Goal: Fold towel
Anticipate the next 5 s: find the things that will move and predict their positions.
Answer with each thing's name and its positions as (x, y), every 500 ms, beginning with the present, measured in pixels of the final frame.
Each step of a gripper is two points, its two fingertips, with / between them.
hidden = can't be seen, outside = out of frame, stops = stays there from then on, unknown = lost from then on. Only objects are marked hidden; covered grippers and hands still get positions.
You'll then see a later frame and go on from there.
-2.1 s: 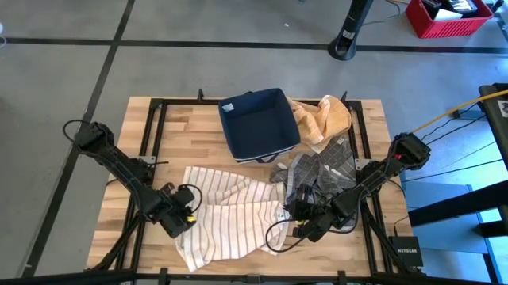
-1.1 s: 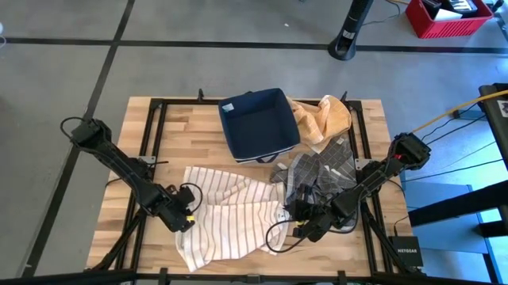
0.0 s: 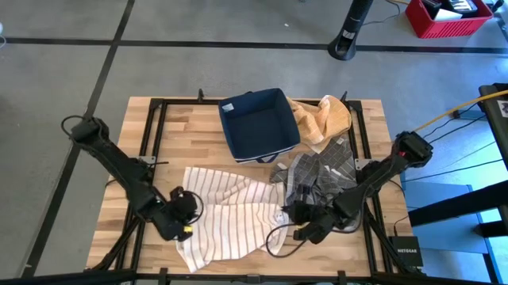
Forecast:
white striped towel: (229, 217) (234, 196) (237, 172) (237, 145) (230, 129) (232, 107) (219, 95) (221, 146) (224, 197) (222, 233) (222, 238)
robot's left gripper: (199, 215)/(199, 216) (192, 199)/(192, 199) (168, 148)/(169, 149) (145, 117)/(146, 117) (118, 80)/(119, 81) (110, 56)/(110, 56) (99, 39)/(99, 39) (118, 88)/(118, 88) (143, 209)/(143, 209) (145, 267)/(145, 267) (165, 269)/(165, 269)
robot's right gripper: (281, 209)/(281, 209) (288, 180)/(288, 180) (317, 126)/(317, 126) (329, 107)/(330, 106) (338, 82)/(338, 82) (353, 37)/(353, 36) (336, 37)/(337, 36) (315, 71)/(315, 71) (305, 182)/(305, 181) (294, 254)/(294, 254) (291, 243)/(292, 243)

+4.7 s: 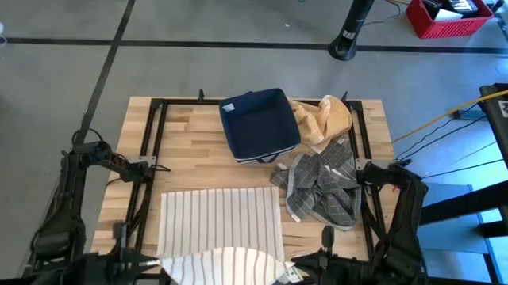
robot's left gripper: (155, 267)/(155, 268) (171, 261)/(171, 261) (170, 228)/(170, 228) (154, 238)/(154, 239) (156, 256)/(156, 256) (160, 254)/(160, 254) stops
robot's right gripper: (293, 262)/(293, 261) (286, 232)/(286, 232) (279, 217)/(279, 217) (276, 220)/(276, 219) (280, 235)/(280, 235) (284, 237)/(283, 229) (283, 236)/(281, 228) (288, 257)/(286, 248) (285, 250)/(284, 241) (283, 248)/(282, 242) (282, 245)/(282, 244)

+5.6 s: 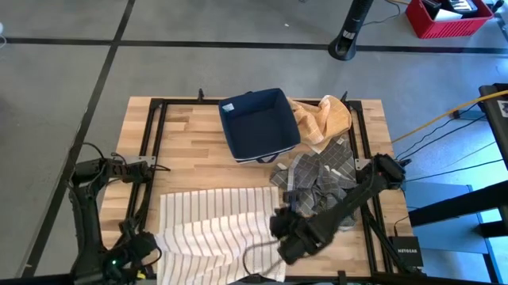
white striped towel: (218, 236) (217, 235) (216, 233) (216, 233) (216, 233) (216, 232) (217, 226) (218, 219) stops
robot's left gripper: (154, 238)/(154, 238) (151, 212)/(151, 212) (152, 197)/(152, 198) (153, 197)/(153, 198) (153, 194)/(155, 199) (155, 203)/(158, 210) (176, 230)/(178, 238) (175, 206)/(179, 212) (174, 228)/(177, 235) (168, 226)/(171, 233) (179, 226)/(182, 234)
robot's right gripper: (275, 209)/(275, 209) (275, 189)/(275, 189) (277, 187)/(277, 187) (275, 188)/(275, 188) (276, 187)/(276, 186) (278, 193)/(280, 184) (271, 238)/(272, 227) (285, 222)/(285, 212) (266, 255)/(265, 244) (282, 260)/(282, 249) (265, 248)/(266, 237)

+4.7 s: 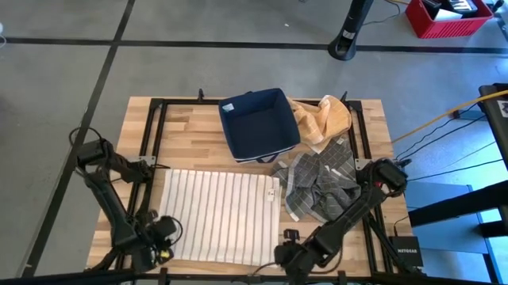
white striped towel: (219, 218) (219, 218) (218, 216) (219, 215) (220, 216) (221, 216) (228, 221) (234, 226) (234, 228) (229, 228) (225, 228)
robot's left gripper: (170, 233)/(173, 241) (177, 225)/(179, 232) (177, 228)/(180, 236) (165, 240)/(167, 248) (170, 237)/(172, 245) (173, 225)/(175, 233) (183, 233)/(185, 241) (194, 221)/(195, 230) (192, 223)/(192, 231) (187, 220)/(187, 228) (170, 221)/(171, 229)
robot's right gripper: (281, 269)/(280, 257) (271, 255)/(271, 244) (267, 254)/(267, 243) (268, 263)/(267, 253) (273, 263)/(272, 252) (271, 249)/(271, 239) (289, 247)/(287, 236) (284, 223)/(284, 210) (281, 229)/(280, 213) (283, 230)/(282, 215) (289, 201)/(288, 186)

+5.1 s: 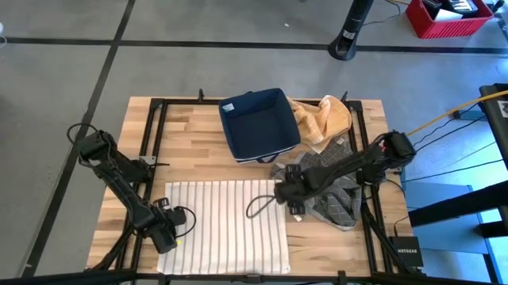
white striped towel: (224, 228) (224, 228) (224, 228) (224, 228) (224, 228) (224, 228) (224, 228) (224, 228) (225, 227) (226, 224) (227, 215)
robot's left gripper: (170, 221)/(171, 229) (171, 221)/(172, 228) (188, 222)/(188, 231) (186, 216)/(186, 230) (177, 219)/(176, 231) (175, 218)/(175, 229) (175, 216)/(175, 228) (175, 216)/(175, 228) (174, 217)/(174, 227) (176, 221)/(176, 222) (175, 212)/(175, 212)
robot's right gripper: (288, 198)/(287, 183) (308, 190)/(309, 176) (271, 221)/(271, 205) (271, 223)/(271, 207) (271, 223)/(271, 208) (271, 223)/(271, 208) (272, 232)/(271, 217) (274, 229)/(273, 214) (277, 224)/(277, 214) (278, 218)/(278, 218) (278, 210)/(278, 210)

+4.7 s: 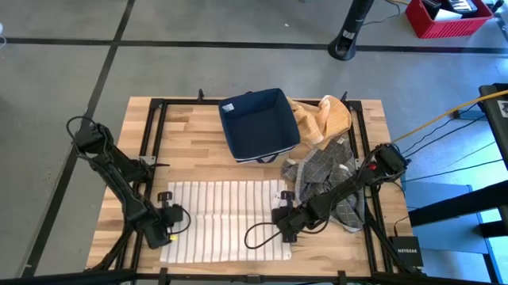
white striped towel: (226, 222) (228, 210) (230, 197) (232, 194) (232, 209) (231, 224) stops
robot's left gripper: (176, 217)/(176, 218) (176, 205)/(176, 205) (173, 195)/(173, 195) (182, 188)/(182, 188) (175, 225)/(175, 226) (172, 242)/(172, 243) (158, 247)/(157, 256) (183, 226)/(184, 234) (171, 227)/(172, 234) (207, 214)/(208, 222) (232, 222)/(231, 229)
robot's right gripper: (277, 216)/(277, 216) (279, 201)/(279, 201) (279, 196)/(279, 196) (279, 179)/(279, 179) (282, 226)/(282, 225) (288, 246)/(288, 246) (297, 258)/(296, 249) (275, 238)/(276, 229) (288, 237)/(287, 228) (294, 244)/(296, 235) (293, 237)/(301, 228)

